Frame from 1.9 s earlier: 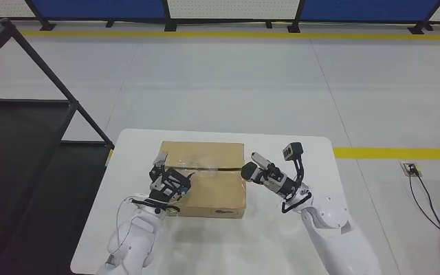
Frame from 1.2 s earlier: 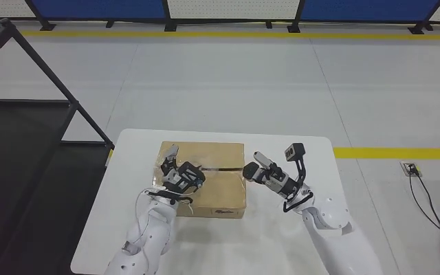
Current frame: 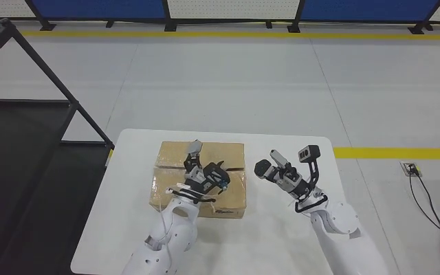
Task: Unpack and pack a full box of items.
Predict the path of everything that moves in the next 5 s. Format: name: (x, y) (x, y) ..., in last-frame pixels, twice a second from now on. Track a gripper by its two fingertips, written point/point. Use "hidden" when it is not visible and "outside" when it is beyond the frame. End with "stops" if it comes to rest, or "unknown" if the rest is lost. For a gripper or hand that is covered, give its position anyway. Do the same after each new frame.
robot's left gripper: (193, 140)/(223, 163) (210, 151)/(239, 178) (120, 147)/(175, 153) (70, 173)/(127, 166) (71, 176)/(127, 170) (85, 169)/(139, 167) (77, 172)/(132, 166) (77, 174)/(131, 169) (76, 178)/(130, 172) (83, 171)/(136, 167) (81, 173)/(134, 168)
robot's right gripper: (273, 152)/(257, 166) (298, 159)/(274, 170) (268, 158)/(253, 170) (209, 150)/(219, 163) (206, 146)/(224, 160) (231, 148)/(244, 164) (246, 142)/(250, 160) (240, 138)/(241, 158) (211, 139)/(234, 156) (228, 150)/(249, 168) (239, 141)/(252, 165)

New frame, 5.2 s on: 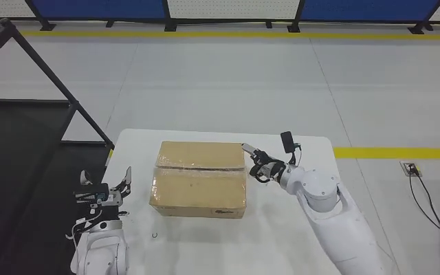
robot's left gripper: (79, 173)/(132, 168) (72, 176)/(126, 167) (60, 184)/(115, 171) (60, 189)/(117, 177) (60, 195)/(115, 182) (60, 205)/(113, 190) (62, 209)/(114, 195) (62, 208)/(114, 194) (53, 216)/(105, 198) (53, 216)/(104, 198) (59, 213)/(110, 197)
robot's right gripper: (242, 144)/(255, 169) (238, 152)/(250, 176) (241, 142)/(246, 164) (220, 149)/(231, 171) (202, 149)/(215, 170) (172, 150)/(189, 170) (161, 147)/(180, 168) (152, 147)/(170, 169) (141, 150)/(162, 172) (137, 150)/(159, 171) (140, 153)/(161, 175)

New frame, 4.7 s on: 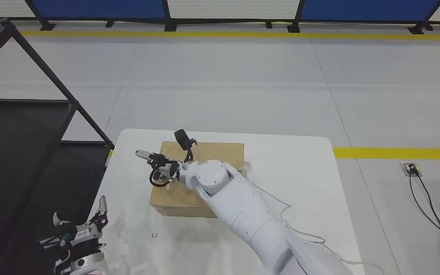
robot's left gripper: (54, 215)/(105, 197) (64, 210)/(114, 195) (73, 203)/(124, 191) (80, 199)/(130, 189) (84, 197)/(133, 188) (86, 196)/(136, 188) (92, 194)/(141, 188) (93, 193)/(142, 187) stops
robot's right gripper: (137, 152)/(159, 173) (146, 154)/(166, 176) (163, 149)/(180, 171) (168, 152)/(184, 171) (178, 155)/(194, 174) (208, 153)/(221, 177) (244, 146)/(242, 171) (257, 147)/(250, 172) (253, 150)/(246, 175) (248, 152)/(243, 180) (271, 149)/(256, 174)

